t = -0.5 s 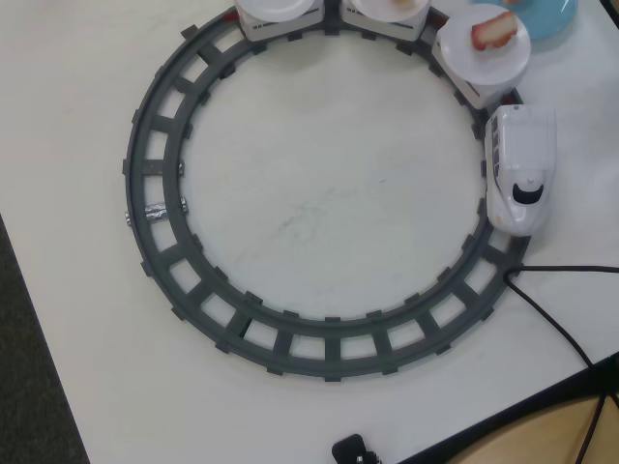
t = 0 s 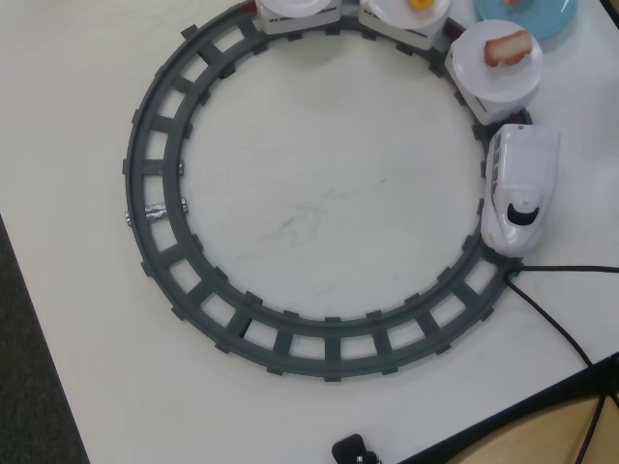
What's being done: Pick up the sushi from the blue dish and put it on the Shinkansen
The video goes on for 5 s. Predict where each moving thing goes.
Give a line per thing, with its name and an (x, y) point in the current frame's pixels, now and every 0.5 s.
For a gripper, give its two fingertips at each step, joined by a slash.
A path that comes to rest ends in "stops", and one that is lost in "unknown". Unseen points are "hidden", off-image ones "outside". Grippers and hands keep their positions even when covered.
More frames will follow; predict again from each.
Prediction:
white toy Shinkansen locomotive: (519, 188) (514, 207) (509, 226) (502, 244) (492, 261) (481, 277) (466, 292) (450, 305) (433, 315) (415, 325) (394, 333)
red and white octopus sushi: (508, 48) (517, 67) (527, 86) (535, 106) (540, 127) (543, 147) (543, 168) (540, 189) (535, 209) (529, 229) (519, 249)
yellow egg sushi: (421, 1) (436, 5) (450, 10) (465, 18) (480, 31) (494, 45) (505, 61) (515, 78) (521, 95) (527, 113) (531, 133)
train car with white plate: (494, 69) (504, 86) (514, 104) (521, 122) (525, 140) (527, 159) (527, 178) (523, 198) (516, 216) (510, 234) (500, 251)
train car with white plate: (405, 12) (423, 17) (440, 22) (457, 30) (472, 43) (484, 56) (496, 71) (506, 87) (514, 104) (521, 120) (526, 139)
train car with white plate: (299, 3) (317, 2) (335, 1) (354, 2) (372, 4) (389, 7) (409, 11) (427, 16) (442, 23) (456, 30) (471, 42)

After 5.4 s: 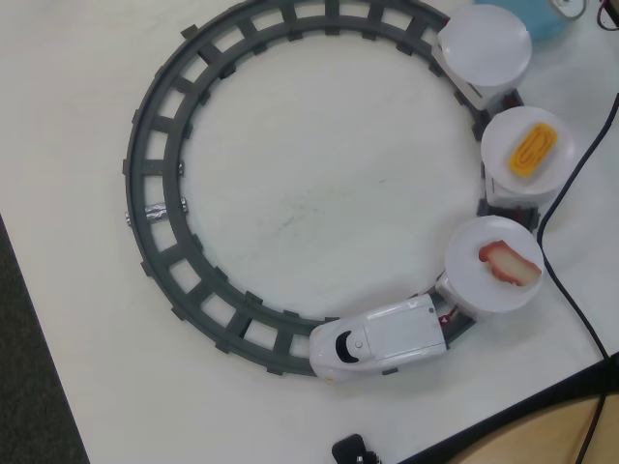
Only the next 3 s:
orange shrimp sushi: hidden hidden (547, 50) (546, 85) (541, 117) (534, 133) (527, 148)
white toy Shinkansen locomotive: (377, 337) (354, 342) (331, 344) (308, 344) (287, 339) (267, 333) (248, 327)
red and white octopus sushi: (510, 264) (495, 283) (478, 300) (459, 315) (438, 326) (416, 335) (395, 345)
yellow egg sushi: (533, 150) (532, 171) (529, 192) (523, 212) (514, 231) (504, 250) (493, 268)
train car with white plate: (491, 267) (479, 283) (462, 298) (444, 311) (425, 321) (405, 330) (386, 339)
train car with white plate: (527, 156) (527, 175) (524, 195) (519, 215) (511, 234) (501, 251) (491, 269)
train car with white plate: (483, 53) (494, 69) (505, 86) (514, 104) (519, 123) (523, 141) (526, 160)
white robot gripper: outside outside (540, 43)/(551, 60) (532, 76)/(544, 96) (518, 101)/(539, 128) (503, 105)/(537, 142) (487, 109)/(535, 156)

